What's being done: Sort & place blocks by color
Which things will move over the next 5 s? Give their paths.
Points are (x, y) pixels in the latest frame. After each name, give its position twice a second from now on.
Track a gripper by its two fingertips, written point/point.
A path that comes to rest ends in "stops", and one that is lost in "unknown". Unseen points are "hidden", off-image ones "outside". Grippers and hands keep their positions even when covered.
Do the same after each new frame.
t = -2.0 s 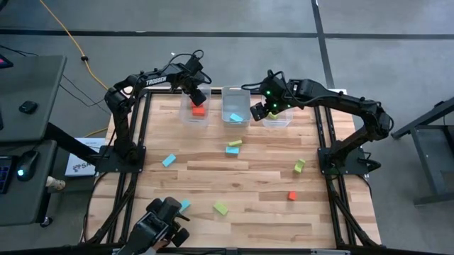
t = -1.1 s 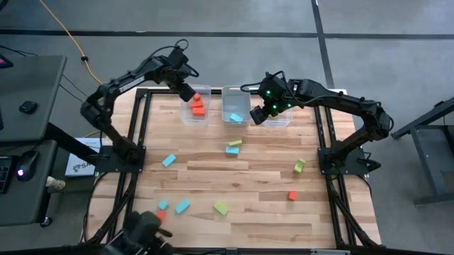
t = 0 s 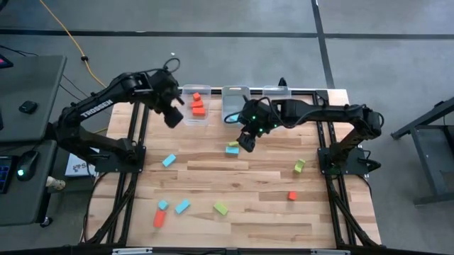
robot's left gripper: (174, 112)/(179, 117) (178, 138)/(180, 144) (175, 152)/(178, 161) (176, 166)/(181, 175) (180, 181)/(185, 189) (181, 195)/(187, 204) (179, 201)/(185, 210) (179, 204)/(185, 213) (177, 207)/(182, 215) (179, 209)/(180, 212) (185, 198)/(187, 202)
robot's right gripper: (237, 140)/(242, 131) (240, 135)/(246, 126) (243, 136)/(247, 127) (244, 132)/(248, 122) (246, 124)/(251, 115) (247, 121)/(252, 112) (247, 121)/(253, 112) (247, 121)/(253, 112) (247, 121)/(253, 112) (247, 121)/(253, 112) (245, 127)/(250, 119)

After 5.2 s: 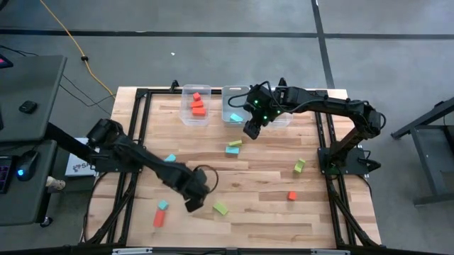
blue rectangular block: hidden (206, 160) (209, 149) (217, 134) (220, 128) (222, 125) hidden hidden hidden hidden hidden
robot's left gripper: (191, 188)/(192, 192) (200, 164)/(201, 168) (203, 148)/(202, 152) (214, 133)/(214, 137) (218, 125)/(217, 129) (218, 123)/(218, 127) (218, 123)/(218, 127) (218, 123)/(217, 127) (219, 118)/(218, 128) (216, 110)/(216, 119) (212, 104)/(215, 113)
robot's right gripper: (244, 131)/(249, 124) (237, 136)/(243, 131) (229, 131)/(237, 127) (226, 127)/(233, 124) (222, 122)/(229, 121) (220, 126)/(228, 125) (218, 126)/(224, 126) (221, 125)/(222, 125) (222, 123)/(223, 123) (235, 107)/(236, 107) (240, 94)/(242, 93)

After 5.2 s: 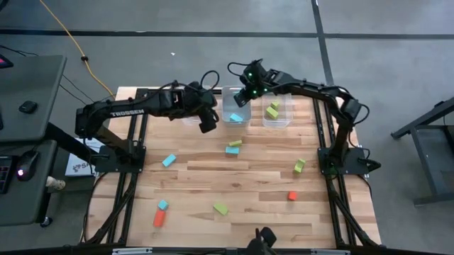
robot's left gripper: (210, 101)/(214, 110) (208, 97)/(213, 105) (209, 98)/(213, 106) (209, 98)/(213, 106) (209, 98)/(213, 106) (209, 98)/(213, 107) (209, 98)/(213, 107) (209, 98)/(213, 107) (209, 99)/(213, 107) (210, 101)/(213, 109) (201, 108)/(204, 116)
robot's right gripper: (239, 96)/(240, 95) (235, 103)/(237, 102) (232, 104)/(233, 103) (232, 104)/(233, 103) (233, 106)/(235, 105) (233, 106)/(235, 105) (233, 105)/(235, 104) (231, 99)/(235, 97) (239, 100)/(243, 97) (249, 120)/(254, 117) (267, 139)/(273, 135)

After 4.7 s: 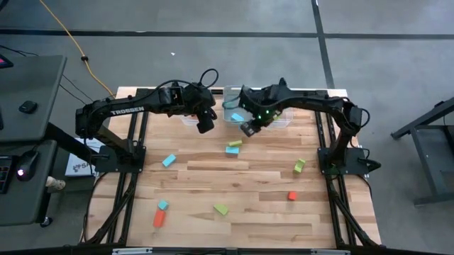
robot's left gripper: (209, 104)/(212, 112) (200, 108)/(203, 117) (200, 108)/(202, 117) (200, 108)/(203, 117) (201, 108)/(204, 117) (202, 108)/(205, 116) stops
robot's right gripper: (254, 130)/(260, 126) (271, 145)/(276, 141) (285, 160)/(291, 157) (296, 162)/(304, 162) (294, 165)/(304, 167) (293, 168)/(302, 171) (292, 169)/(300, 172) (291, 169)/(296, 171) (275, 153)/(280, 153) (273, 118)/(277, 117) (280, 99)/(284, 98)

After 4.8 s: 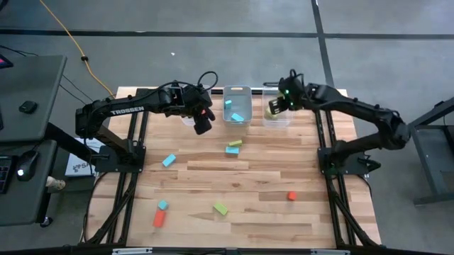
green arch block: hidden (279, 95) hidden hidden (285, 110) stops
robot's left gripper: (204, 107)/(207, 115) (203, 107)/(208, 114) (203, 107)/(208, 114) (203, 107)/(208, 114) (203, 107)/(207, 115) (203, 107)/(207, 115) (196, 113)/(201, 120) (182, 126)/(187, 133) (176, 134)/(182, 141) (169, 138)/(174, 147) (165, 149)/(171, 155)
robot's right gripper: (278, 103)/(283, 101) (278, 105)/(282, 103) (279, 114)/(283, 112) (279, 115)/(284, 113) (280, 114)/(285, 112) (278, 112)/(285, 109) (274, 95)/(281, 92) (271, 81)/(278, 77) (271, 81)/(278, 77) (268, 84)/(274, 80) (266, 85)/(273, 80)

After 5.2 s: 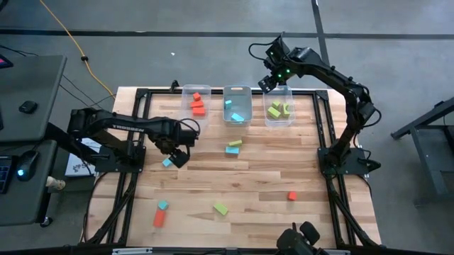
blue rectangular block: (169, 160) (169, 160) (169, 160) (169, 161) (177, 157) hidden (222, 104) (229, 91) (235, 101) (233, 109) (233, 110)
robot's left gripper: (167, 151)/(174, 158) (167, 156)/(174, 162) (166, 158)/(173, 164) (168, 160)/(171, 163) (178, 159)/(180, 161) (211, 135)/(213, 136) (222, 105)/(223, 107) (229, 91)/(230, 93) (234, 104)/(235, 106) (231, 115)/(232, 116) (231, 115)/(232, 117)

